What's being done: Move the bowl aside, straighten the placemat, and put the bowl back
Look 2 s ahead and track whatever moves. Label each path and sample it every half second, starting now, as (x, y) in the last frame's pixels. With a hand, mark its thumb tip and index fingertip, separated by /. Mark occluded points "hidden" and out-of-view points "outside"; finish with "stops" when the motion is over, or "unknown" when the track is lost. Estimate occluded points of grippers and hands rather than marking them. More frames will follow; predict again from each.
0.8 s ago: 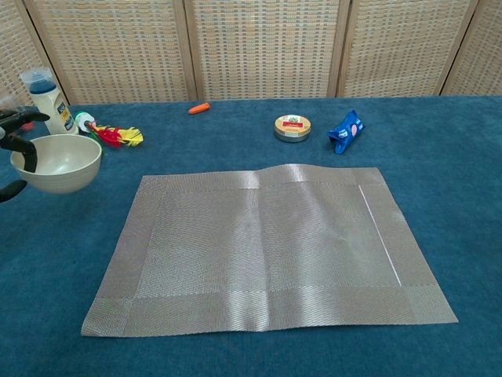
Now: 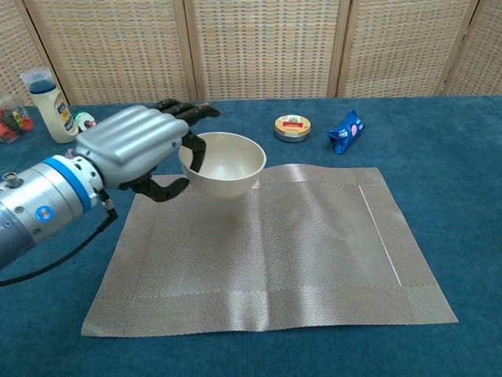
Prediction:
cream bowl: (223, 165) (255, 190) (256, 209) (246, 216) (246, 216)
silver robot hand with black fingers: (186, 181)/(195, 170) (217, 205)/(226, 194) (213, 229)/(238, 194) (170, 230)/(215, 151) outside

